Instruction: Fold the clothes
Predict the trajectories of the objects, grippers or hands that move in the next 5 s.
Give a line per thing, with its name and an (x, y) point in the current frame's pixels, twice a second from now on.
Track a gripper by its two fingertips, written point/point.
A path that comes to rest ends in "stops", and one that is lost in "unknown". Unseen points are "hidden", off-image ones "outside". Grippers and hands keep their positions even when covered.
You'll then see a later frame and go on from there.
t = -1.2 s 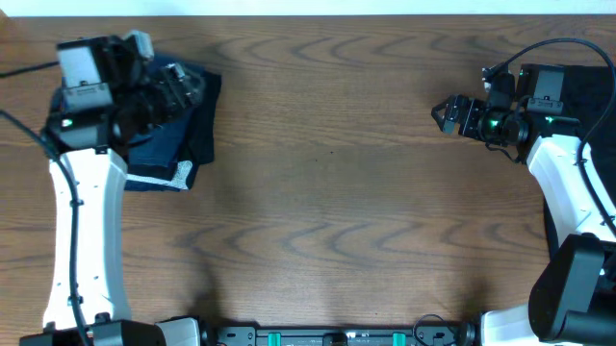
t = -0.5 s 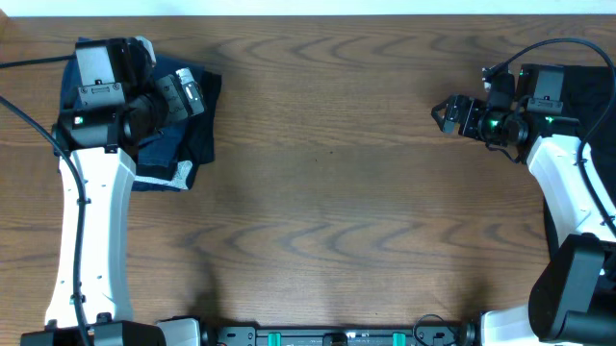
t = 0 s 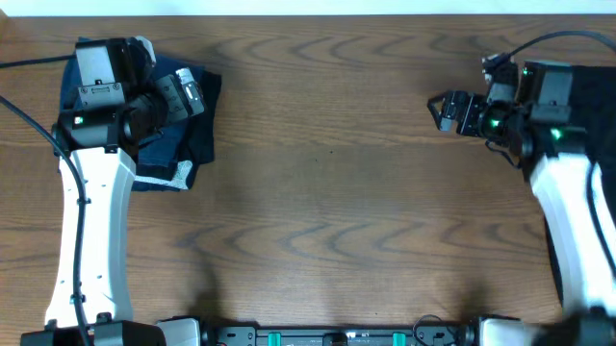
robot's left gripper: (152, 104)/(199, 87) (152, 104)/(199, 87) (152, 104)/(199, 87) (152, 104)/(199, 88) (152, 104)/(199, 87) (152, 104)/(199, 87) (152, 104)/(199, 87) (152, 104)/(199, 88) (152, 104)/(199, 88) (152, 104)/(199, 88) (126, 101)/(187, 90)
robot's right gripper: (430, 101)/(470, 106) (439, 186)/(498, 139) (456, 264)/(517, 223) (448, 197)/(508, 175) (454, 185)/(509, 179) (452, 190)/(505, 190) (449, 193)/(503, 191) stops

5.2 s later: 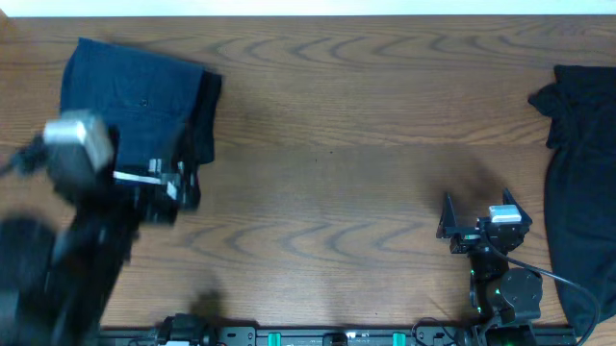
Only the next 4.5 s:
robot's left gripper: (119, 125)/(189, 126) (107, 245)/(181, 262) (162, 225)/(219, 233) (172, 182)/(225, 189) (170, 188)/(220, 187) (169, 196)/(219, 193) stops

